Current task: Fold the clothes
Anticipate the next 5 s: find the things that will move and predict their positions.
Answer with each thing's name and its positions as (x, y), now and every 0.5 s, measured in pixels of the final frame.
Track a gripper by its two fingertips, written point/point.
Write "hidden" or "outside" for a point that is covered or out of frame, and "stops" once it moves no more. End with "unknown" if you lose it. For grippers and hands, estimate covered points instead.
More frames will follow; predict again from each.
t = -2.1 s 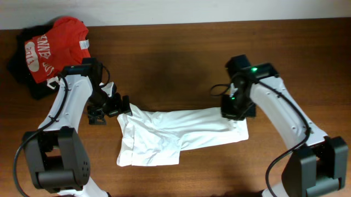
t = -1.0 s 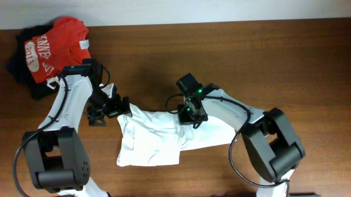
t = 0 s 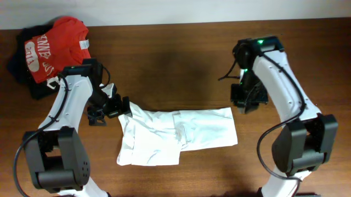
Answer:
white t-shirt: (171, 135) (172, 135) (173, 136) (174, 137) (140, 129) (163, 131) (172, 132) (173, 134) (178, 137) (192, 148) (195, 151)
robot's left gripper: (107, 125)/(132, 117) (107, 125)/(131, 117) (120, 129)/(141, 124) (138, 132)/(146, 129) (113, 114)/(113, 114) (172, 118)/(181, 118) (175, 118)/(193, 119) (185, 127)/(185, 127) (194, 132)/(194, 132) (207, 158)/(218, 162) (166, 114)/(189, 117)
robot's right gripper: (242, 113)/(244, 114) (225, 128)/(233, 129) (264, 96)/(289, 108) stops

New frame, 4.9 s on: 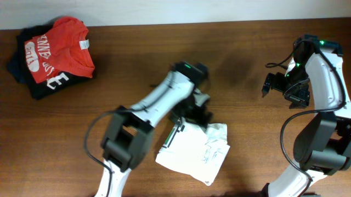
white t-shirt: (195, 151) (199, 152) (139, 88) (97, 61) (62, 49) (57, 47) stops
robot's left gripper: (186, 130)/(210, 136) (181, 141)/(191, 142) (123, 83)/(123, 83) (60, 41)/(61, 41) (15, 71)/(35, 55) (62, 41)/(71, 37) (32, 58)/(49, 50) (38, 68)/(63, 51) (90, 125)/(124, 125) (102, 124)/(132, 134) (90, 125)/(119, 125)

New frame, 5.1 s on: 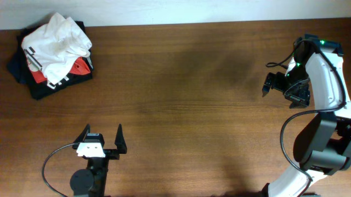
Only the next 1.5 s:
robot's right gripper: (264, 96)/(290, 107) (266, 94)/(292, 105) (259, 112)/(290, 116) (247, 120)/(274, 117)

